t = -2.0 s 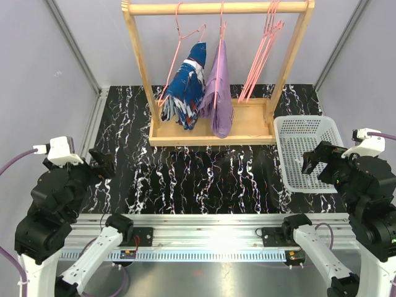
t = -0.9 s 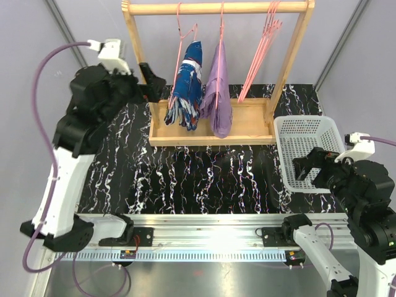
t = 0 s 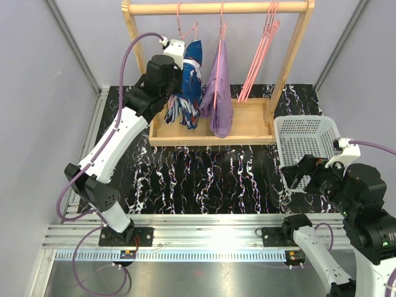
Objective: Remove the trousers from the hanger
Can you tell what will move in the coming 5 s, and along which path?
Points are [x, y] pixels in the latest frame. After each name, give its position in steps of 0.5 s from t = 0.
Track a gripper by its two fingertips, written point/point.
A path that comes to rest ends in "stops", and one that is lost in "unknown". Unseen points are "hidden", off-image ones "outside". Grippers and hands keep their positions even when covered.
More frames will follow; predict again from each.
blue patterned trousers: [186, 87] [183, 90] [179, 84] [166, 93] [156, 121] [171, 134] [144, 124] [149, 111] [144, 105] [136, 101] [138, 103]
pink hanger: [184, 58] [181, 59] [175, 52] [155, 63] [140, 93] [148, 108] [127, 92] [120, 82] [114, 74] [102, 65] [104, 69]
robot's left gripper: [175, 78]/[178, 79] [173, 75]/[173, 75] [171, 68]/[171, 68] [152, 79]/[152, 79] [145, 121]/[145, 121] [155, 125]/[155, 125] [143, 109]/[143, 109] [140, 99]/[140, 99] [135, 92]/[135, 92] [126, 86]/[126, 86] [128, 87]/[128, 87]
robot's right gripper: [282, 168]/[306, 169] [280, 169]/[302, 171] [279, 170]/[301, 171] [267, 166]/[286, 154] [230, 134]/[245, 123] [181, 162]/[201, 144] [159, 166]/[178, 149] [151, 162]/[171, 145] [150, 151]/[170, 134] [152, 164]/[169, 145] [141, 153]/[161, 135]

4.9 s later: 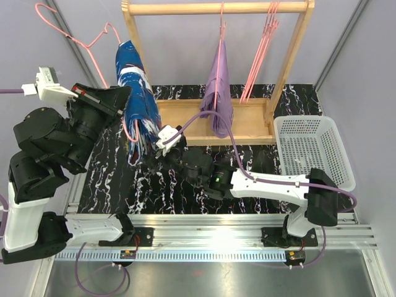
blue patterned trousers: [137, 103] [139, 104] [152, 114] [165, 117] [172, 120] [178, 124] [193, 118] [258, 82] [286, 112] [319, 136] [339, 151]
pink hanger: [104, 68] [105, 73] [128, 79] [143, 82] [152, 86] [157, 96] [153, 117] [146, 130] [141, 133] [143, 133] [151, 135]
robot's left gripper: [128, 87]/[128, 87] [129, 90]/[129, 90] [147, 99]/[147, 99] [154, 105]/[154, 105] [163, 109]/[163, 109] [165, 115]/[165, 115] [158, 138]/[158, 138] [148, 151]/[148, 151] [144, 151]/[144, 151] [145, 152]/[145, 152] [153, 154]/[153, 154]
robot's right gripper: [142, 153]/[161, 135] [141, 141]/[162, 124] [146, 128]/[167, 109] [157, 124]/[172, 108] [163, 121]/[168, 115] [171, 115]/[172, 114] [201, 89]/[203, 88] [276, 39]/[278, 38] [310, 70]/[312, 70] [344, 106]/[346, 106] [363, 122]/[364, 122]

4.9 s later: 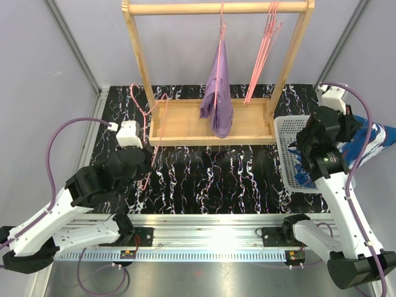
blue patterned trousers: [337, 150] [345, 154] [329, 161] [315, 157] [309, 153] [307, 153] stops
pink hanger: [149, 134] [157, 137] [156, 138] [152, 138] [149, 137] [152, 111] [158, 72] [164, 50] [170, 52] [172, 53] [175, 52]
robot's left gripper: [151, 153]/[151, 153] [156, 156]/[156, 156] [156, 157]/[156, 157] [149, 157]/[149, 157] [149, 157]/[149, 157] [142, 142]/[142, 142] [158, 106]/[158, 106] [163, 76]/[163, 76] [168, 77]/[170, 77] [148, 76]/[173, 76] [171, 71]/[199, 77]
robot's right gripper: [359, 123]/[361, 123] [376, 126]/[378, 127] [333, 135]/[335, 135] [305, 126]/[306, 125] [290, 129]/[298, 125] [289, 119]/[314, 117] [277, 133]/[302, 128] [286, 157]/[310, 145] [289, 167]/[313, 155] [288, 165]/[312, 156] [286, 164]/[309, 156]

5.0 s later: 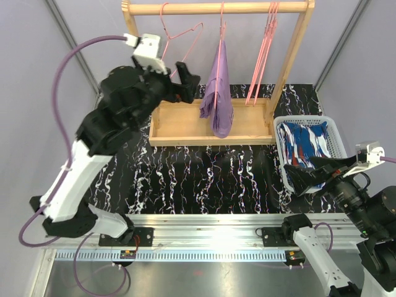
purple trousers: [218, 94] [218, 94] [219, 94] [217, 94] [196, 85] [189, 99] [182, 105] [189, 100] [192, 101] [195, 107] [194, 112]
pink hanger: [220, 57] [220, 57] [220, 56] [216, 55] [196, 50] [182, 62] [174, 67] [177, 66] [180, 64] [184, 65] [187, 65]
robot's left gripper: [172, 71]/[199, 77] [207, 75]/[226, 80] [207, 68]/[216, 69] [211, 70]/[211, 70] [194, 55]/[194, 55] [185, 73]/[185, 73] [178, 91]/[178, 91] [190, 80]/[190, 80] [194, 73]/[194, 73] [197, 74]/[197, 74] [201, 74]/[201, 74]
robot's right gripper: [286, 164]/[309, 156] [285, 177]/[305, 165] [287, 183]/[306, 169] [288, 185]/[307, 170] [289, 183]/[310, 169] [278, 170]/[297, 157] [235, 145]/[246, 136] [208, 160]/[223, 144] [196, 157]/[214, 138] [192, 164]/[208, 142] [189, 162]/[205, 140]

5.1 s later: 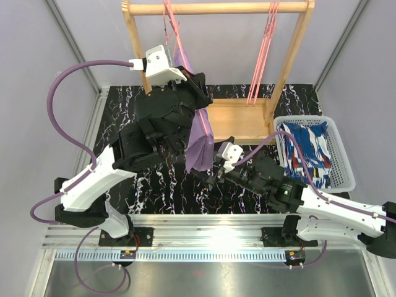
purple trousers: [194, 113] [196, 113] [198, 117] [200, 123] [201, 127] [206, 134] [224, 109] [297, 97] [344, 123] [323, 123] [340, 150]
pink hanger: [170, 54] [171, 54] [171, 53] [171, 52] [171, 48] [170, 47] [164, 44] [165, 44] [167, 46] [161, 45] [169, 47]
pink hanger: [188, 66] [189, 66] [189, 69] [187, 70] [188, 73] [193, 86] [183, 111] [169, 121] [167, 125] [176, 123] [181, 121]
bunch of pink hangers: [263, 52] [263, 52] [263, 52] [262, 53] [258, 56] [257, 57] [255, 57] [260, 58] [255, 61] [253, 59] [251, 59]
robot's left gripper: [201, 74]/[201, 74] [203, 75]/[203, 75] [203, 80]/[203, 80] [200, 86]/[200, 86] [206, 86]/[206, 86] [205, 99]/[205, 99] [185, 128]/[185, 128] [170, 137]/[170, 137] [167, 140]/[167, 140] [174, 139]/[174, 139] [181, 135]/[181, 135]
robot's right gripper: [191, 170]/[204, 146] [190, 159]/[207, 138] [196, 146]/[207, 134] [201, 135]/[205, 131] [210, 127]/[210, 126] [219, 115]/[220, 114] [245, 93]/[245, 93] [331, 65]/[332, 65] [386, 94]/[388, 94] [347, 106]/[348, 106] [395, 117]/outside

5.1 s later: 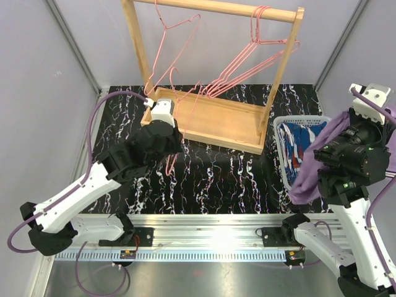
purple trousers: [343, 155] [335, 157] [340, 155] [347, 147] [336, 151] [314, 154] [313, 156] [310, 156] [309, 156] [315, 151] [317, 148]
pink hanger: [170, 48] [168, 46] [166, 43] [163, 41] [164, 42] [165, 44] [163, 42] [169, 45] [167, 45] stops
pink hanger: [181, 121] [180, 124] [179, 125] [178, 125] [177, 125] [175, 126] [172, 125] [162, 120] [147, 113] [139, 110] [142, 106]
white plastic basket: [312, 153] [312, 153] [312, 153] [312, 153] [312, 153] [312, 153] [312, 153] [312, 153] [312, 153] [318, 148] [321, 148]
robot's left gripper: [181, 135]/[181, 135] [182, 139]/[182, 139] [177, 140]/[177, 140] [176, 140]/[176, 140] [175, 140]/[175, 140] [173, 142]/[173, 142] [172, 139]/[172, 139] [161, 134]/[161, 134] [147, 130]/[147, 130] [137, 127]/[137, 127] [142, 124]/[142, 124]
robot's right gripper: outside [359, 139]/[359, 139] [382, 137]/[383, 137] outside [357, 126]/[357, 126] [317, 133]/[317, 133] [304, 151]/[308, 151] [290, 149]/[313, 152] [288, 132]/[308, 143] [285, 134]/[295, 144] [301, 127]/[312, 139]

